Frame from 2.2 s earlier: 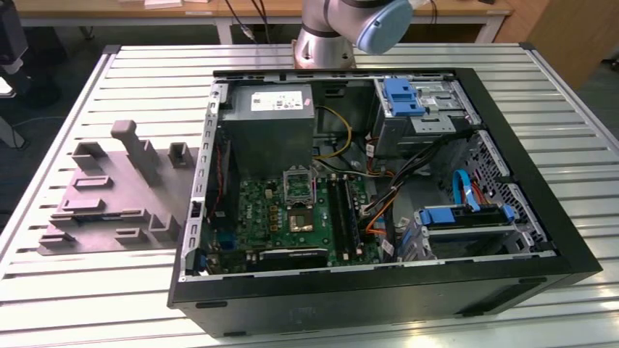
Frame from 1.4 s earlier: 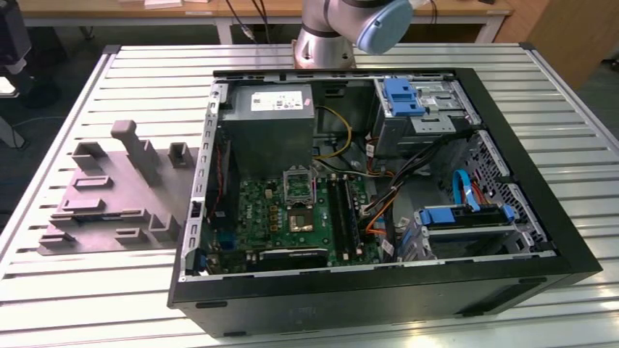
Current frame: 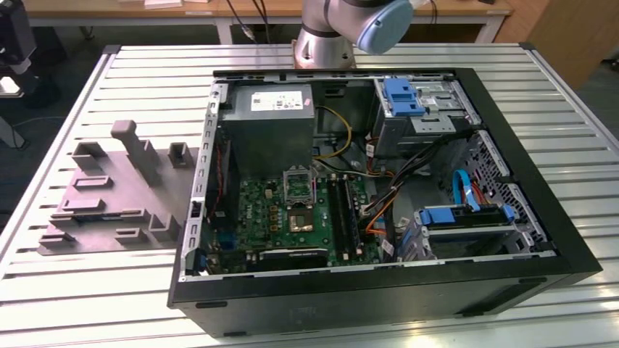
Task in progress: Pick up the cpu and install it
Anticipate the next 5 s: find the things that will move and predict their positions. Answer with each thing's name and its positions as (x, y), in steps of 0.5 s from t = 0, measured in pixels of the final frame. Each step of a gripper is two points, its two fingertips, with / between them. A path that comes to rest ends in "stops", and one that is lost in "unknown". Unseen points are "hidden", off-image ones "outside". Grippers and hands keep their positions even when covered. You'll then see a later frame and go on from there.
square silver CPU: (7, 86) (9, 86) (11, 86) (13, 86) (14, 86) (16, 86) (18, 86) (19, 86) (21, 86) stops
gripper: (32, 96)/outside (33, 96)/(1, 97) (35, 96)/(3, 97) (37, 96)/(4, 97) (39, 96)/(6, 97) (40, 96)/(8, 97) (42, 96)/(10, 97) (44, 96)/(11, 97) (45, 96)/(13, 97) stops

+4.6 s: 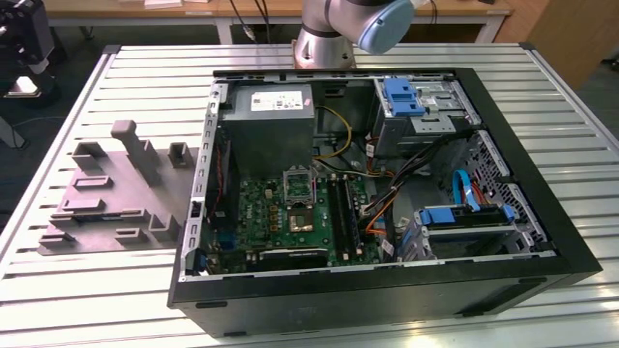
square silver CPU: (23, 86) (25, 86) (28, 86) (30, 86) (32, 86) (33, 86) (35, 86) (38, 86) (40, 86) (43, 86) (52, 85)
gripper: (48, 96)/(15, 97) (50, 96)/(17, 96) (52, 95)/(19, 96) (54, 95)/(21, 96) (55, 95)/(23, 96) (57, 95)/(25, 96) (59, 95)/(26, 96) (60, 95)/(28, 96) (62, 95)/(29, 96) (66, 95)/(34, 96) (75, 94)/(42, 95)

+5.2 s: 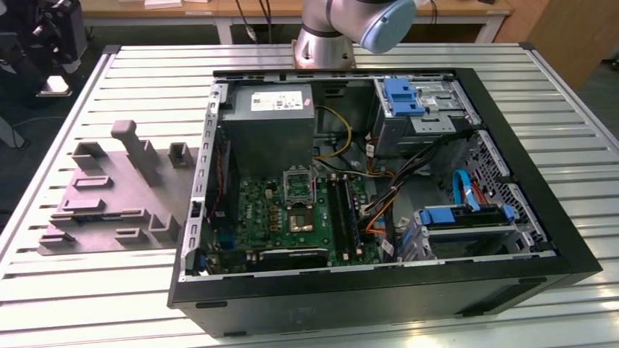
square silver CPU: (55, 85) (68, 85) (81, 84) (91, 84) (100, 83) (109, 82) (113, 82) (116, 82) (120, 82) (123, 82) (128, 82)
gripper: (78, 94)/(46, 95) (90, 94)/(58, 94) (103, 93)/(71, 94) (113, 92)/(81, 93) (122, 92)/(90, 93) (130, 92)/(98, 93) (135, 92)/(103, 92) (135, 91)/(104, 92) (136, 91)/(104, 92) (142, 91)/(110, 92) (150, 91)/(118, 92)

